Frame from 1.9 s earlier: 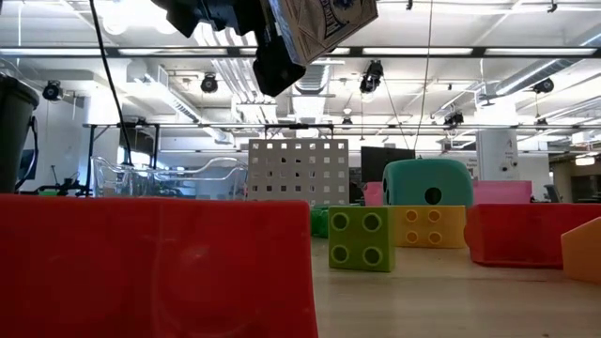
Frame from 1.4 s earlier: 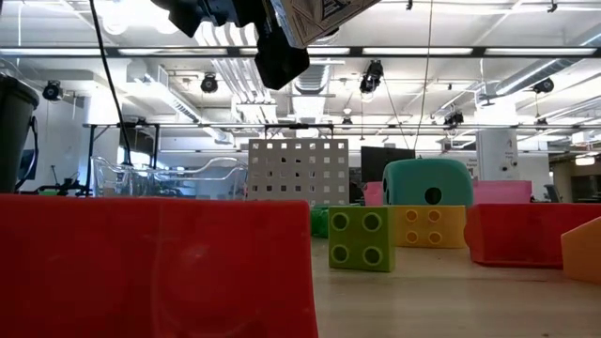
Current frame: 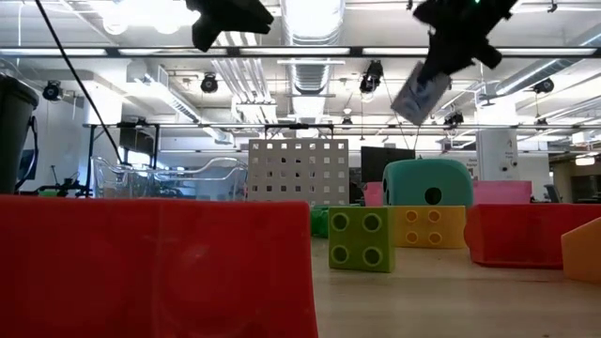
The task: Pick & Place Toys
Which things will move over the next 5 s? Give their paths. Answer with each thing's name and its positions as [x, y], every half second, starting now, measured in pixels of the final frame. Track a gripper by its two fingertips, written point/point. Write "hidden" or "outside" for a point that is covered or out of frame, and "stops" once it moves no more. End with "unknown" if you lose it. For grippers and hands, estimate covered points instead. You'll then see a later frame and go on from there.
playing card box: [421, 94] [427, 153] hidden hidden hidden hidden hidden hidden hidden hidden hidden
robot's left gripper: [269, 29]/[271, 21] [241, 33]/[242, 25] [236, 38]/[237, 31] [228, 48]/[229, 41] [228, 48]/[229, 41] [228, 49]/[229, 42] [227, 49]/[229, 42] [227, 49]/[229, 42] [231, 54]/[232, 47] [239, 47]/[240, 40] [234, 44]/[234, 35]
robot's right gripper: [419, 83]/[423, 85] [422, 142]/[426, 142] [403, 171]/[407, 171] [406, 174]/[411, 175] [420, 187]/[425, 189] [421, 190]/[435, 194] [422, 194]/[444, 199] [428, 197]/[450, 202] [431, 165]/[446, 171] [455, 101]/[458, 117] [451, 132]/[472, 146]

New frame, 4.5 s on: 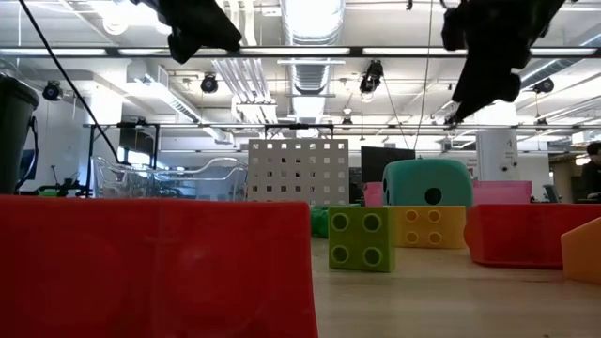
teal foam die: [427, 200] [427, 200] [427, 200] [425, 200] [425, 200] [423, 199] [416, 198] [413, 192] [408, 167] [389, 85] [367, 72]
robot's right gripper: [455, 101]/[458, 117] [451, 132]/[472, 146] [434, 158]/[457, 170] [423, 141]/[440, 156] [416, 134]/[442, 157] [415, 151]/[455, 178] [397, 176]/[441, 200] [413, 185]/[425, 192] [420, 138]/[426, 144] [410, 51]/[412, 55] [386, 60]/[388, 63]

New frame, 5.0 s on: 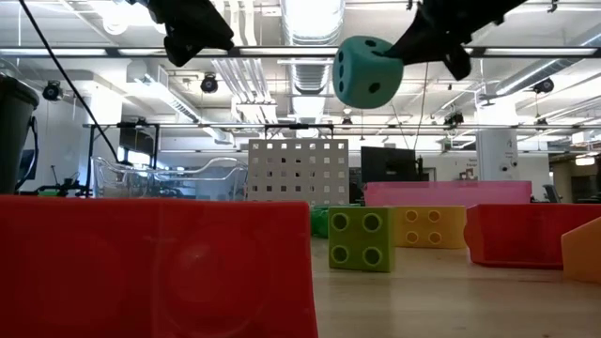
teal foam die: [367, 72] [339, 97] [311, 115] [307, 135] [304, 154] [303, 160] stops
robot's right gripper: [386, 60]/[388, 63] [355, 87]/[356, 89] [325, 105]/[326, 105] [316, 123]/[316, 124] [317, 140]/[317, 140] [318, 151]/[318, 151] stops

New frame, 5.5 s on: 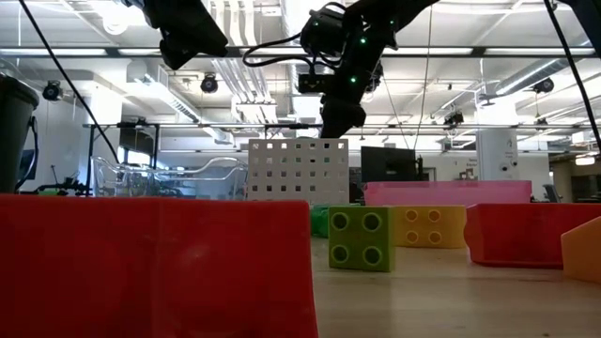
teal foam die: [303, 162] [303, 162] [303, 166] [306, 184] stops
robot's left gripper: [226, 54]/[225, 46] [226, 54]/[225, 46] [226, 54]/[225, 46] [226, 54]/[225, 46] [226, 54]/[225, 46] [226, 54]/[225, 46] [258, 58]/[258, 50] [274, 40]/[275, 31] [274, 41]/[275, 32] [274, 40]/[275, 32] [289, 34]/[290, 26]
robot's right gripper: [319, 152]/[319, 152] [319, 152]/[319, 152] [319, 157]/[319, 151] [317, 157]/[319, 150] [316, 146]/[319, 142] [351, 87]/[354, 95] [437, 90]/[428, 105] [560, 170]/[527, 174] [577, 176]/[515, 177] [594, 216]/[526, 211] [597, 247]/[543, 238]

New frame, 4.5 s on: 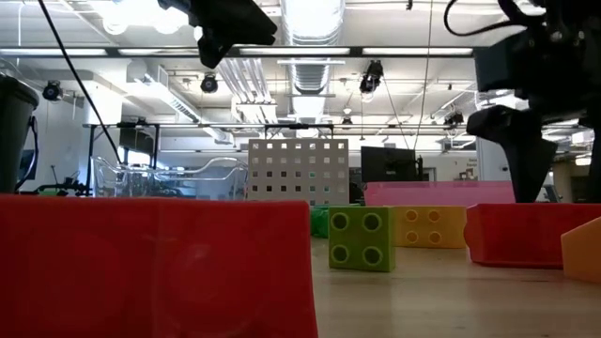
robot's left gripper: [274, 41]/[275, 32] [289, 34]/[290, 26] [290, 33]/[291, 25] outside outside outside outside outside outside outside outside
robot's right gripper: [593, 214]/[525, 210] [599, 246]/[542, 237] [569, 224]/[541, 221] [488, 92]/[469, 101] outside outside outside outside outside outside outside

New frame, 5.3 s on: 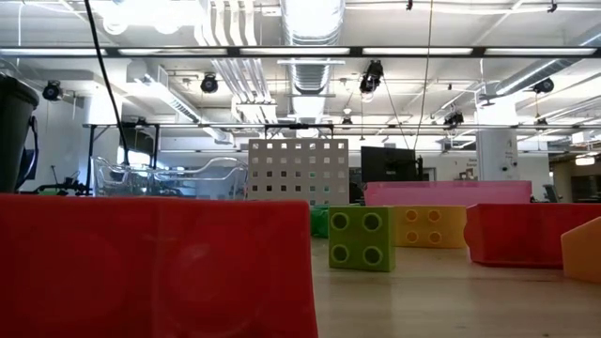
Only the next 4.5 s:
small red toy block: hidden hidden hidden hidden hidden hidden [199, 110] [187, 159] [183, 183] [182, 194]
robot's left gripper: outside outside outside outside outside [228, 67]/[237, 61] [193, 123]/[204, 121] [178, 171]/[188, 173] [174, 189]/[185, 190] [170, 204]/[181, 203]
robot's right gripper: outside outside outside outside [424, 59]/[434, 85] [432, 114]/[441, 135] [433, 105]/[439, 129] stops

